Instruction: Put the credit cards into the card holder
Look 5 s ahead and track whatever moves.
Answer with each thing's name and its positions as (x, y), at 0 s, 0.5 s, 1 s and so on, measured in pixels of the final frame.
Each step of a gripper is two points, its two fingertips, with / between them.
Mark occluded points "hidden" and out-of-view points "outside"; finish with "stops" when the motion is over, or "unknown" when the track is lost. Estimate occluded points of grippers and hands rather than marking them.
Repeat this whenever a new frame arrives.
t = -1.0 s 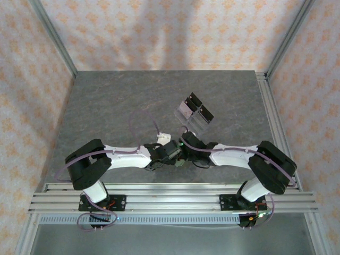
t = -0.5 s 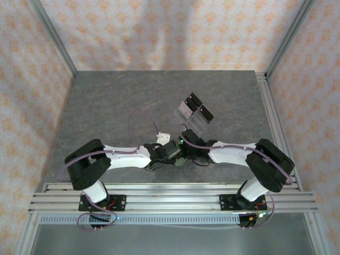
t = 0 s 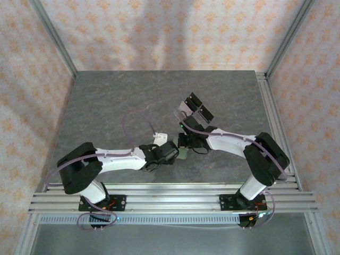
robot's left gripper: (151, 150)/(170, 152) (151, 149)/(169, 152) (151, 150)/(169, 153) (151, 150)/(170, 153) (151, 150)/(170, 153) (151, 150)/(170, 153) (152, 150)/(171, 153) (151, 150)/(170, 153) (145, 148)/(164, 148) (144, 148)/(163, 147) (140, 147)/(159, 146)
robot's right gripper: (181, 143)/(181, 143) (183, 145)/(183, 145) (183, 144)/(183, 144) (181, 144)/(181, 144) (181, 145)/(181, 145) (182, 146)/(182, 146) (182, 147)/(182, 147) (183, 148)/(183, 148) (182, 148)/(182, 148) (176, 147)/(186, 146) (179, 143)/(192, 144)

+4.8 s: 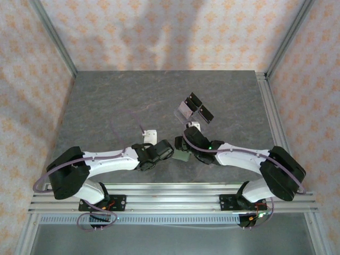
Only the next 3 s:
robot's left gripper: (142, 147)/(161, 147) (138, 146)/(158, 146) (137, 147)/(157, 146) (136, 147)/(155, 146) (104, 128)/(125, 124) (92, 126)/(112, 121) (101, 121)/(120, 119)
robot's right gripper: (178, 140)/(190, 140) (179, 147)/(193, 148) (178, 146)/(191, 148) (177, 141)/(193, 142) (223, 113)/(241, 122) (246, 118)/(263, 128) (238, 120)/(254, 127)

